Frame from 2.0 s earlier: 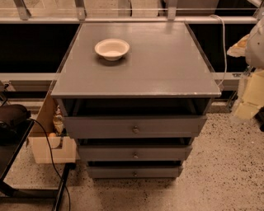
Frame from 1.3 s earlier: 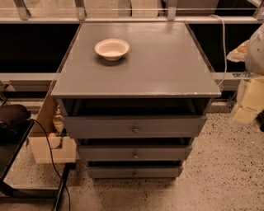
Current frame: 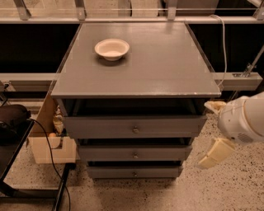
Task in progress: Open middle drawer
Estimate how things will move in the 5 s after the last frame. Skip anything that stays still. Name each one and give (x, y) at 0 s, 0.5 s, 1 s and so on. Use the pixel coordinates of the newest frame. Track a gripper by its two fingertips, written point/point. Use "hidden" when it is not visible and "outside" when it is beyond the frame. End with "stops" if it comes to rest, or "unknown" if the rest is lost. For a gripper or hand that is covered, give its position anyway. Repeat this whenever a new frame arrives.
robot gripper with yellow fingers: (205, 104)/(198, 166) (190, 123)/(184, 181) (185, 137)/(179, 192) (180, 149)/(173, 203) (172, 157)/(167, 209) (166, 158)/(166, 209) (163, 158)/(166, 209) (162, 156)/(166, 209) (162, 152)/(167, 202) (163, 148)/(167, 195) (164, 144)/(168, 188)

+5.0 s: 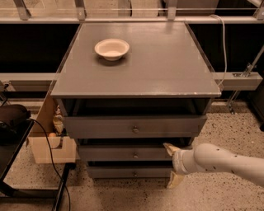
robot gripper with yellow fingers: (164, 144)/(168, 188) (162, 144)/(166, 186) (160, 143)/(165, 184) (157, 141)/(162, 179) (156, 141)/(161, 178) (155, 140)/(160, 178) (155, 140)/(160, 179) (156, 140)/(160, 180) (157, 142)/(162, 182) (158, 145)/(163, 184) (159, 148)/(165, 186)

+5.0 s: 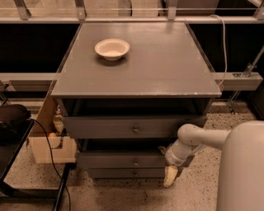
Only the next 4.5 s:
gray drawer with round knob: (135, 155) (135, 156) (135, 157) (135, 159) (135, 160) (135, 161) (135, 163) (135, 165) (135, 166) (135, 167)
robot gripper with yellow fingers: (159, 148)/(165, 186) (161, 150)/(168, 188) (163, 153)/(171, 191) (164, 156)/(173, 194) (166, 158)/(174, 197) (168, 161)/(177, 200) (171, 164)/(179, 204) (173, 168)/(182, 208) (175, 171)/(185, 209) (176, 174)/(186, 209)

